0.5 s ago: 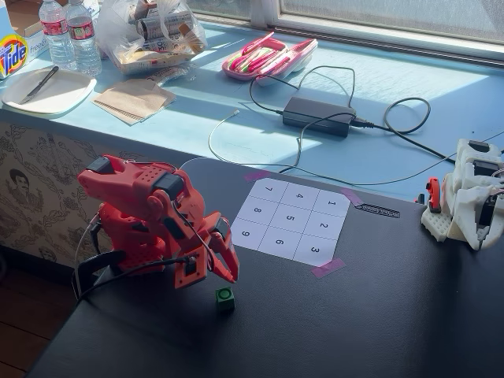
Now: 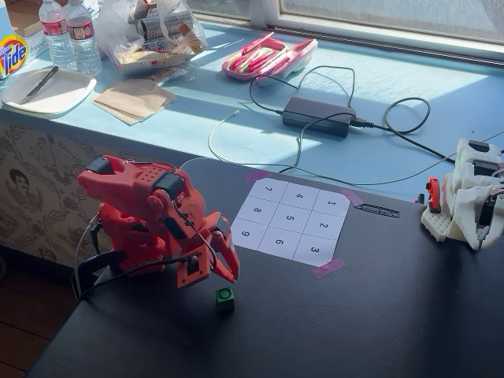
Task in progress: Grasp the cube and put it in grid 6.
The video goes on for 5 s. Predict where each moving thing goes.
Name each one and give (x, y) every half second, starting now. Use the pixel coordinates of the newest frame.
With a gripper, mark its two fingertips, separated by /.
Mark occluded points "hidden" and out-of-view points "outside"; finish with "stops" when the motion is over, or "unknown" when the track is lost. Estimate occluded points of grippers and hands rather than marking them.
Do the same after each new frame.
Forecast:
green cube: (225, 298) (225, 298) (225, 298) (225, 298) (225, 298) (225, 298) hidden hidden hidden (259, 224) (277, 224)
left gripper: (233, 283)/(237, 280) (233, 283)/(237, 280) (232, 283)/(236, 280) (232, 269)/(236, 266) (226, 276)/(241, 265) (220, 287)/(248, 268) (220, 297)/(252, 275) (220, 302)/(237, 294) (233, 275)/(246, 268) (250, 239)/(262, 232) (271, 231)/(283, 223)

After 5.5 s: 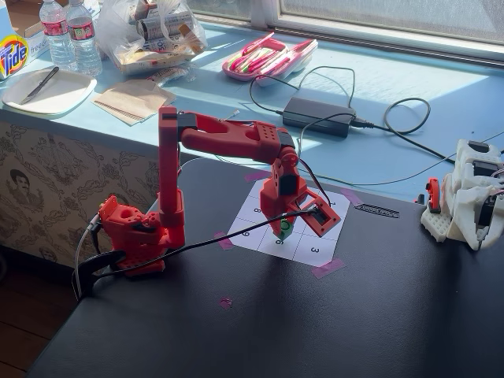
left gripper: (278, 236)/(290, 228) (276, 239)/(290, 228) (280, 233)/(292, 221) (259, 262)/(269, 255) (238, 289)/(244, 285) (236, 292)/(241, 288) (244, 283)/(248, 280) (239, 283)/(243, 280) stops

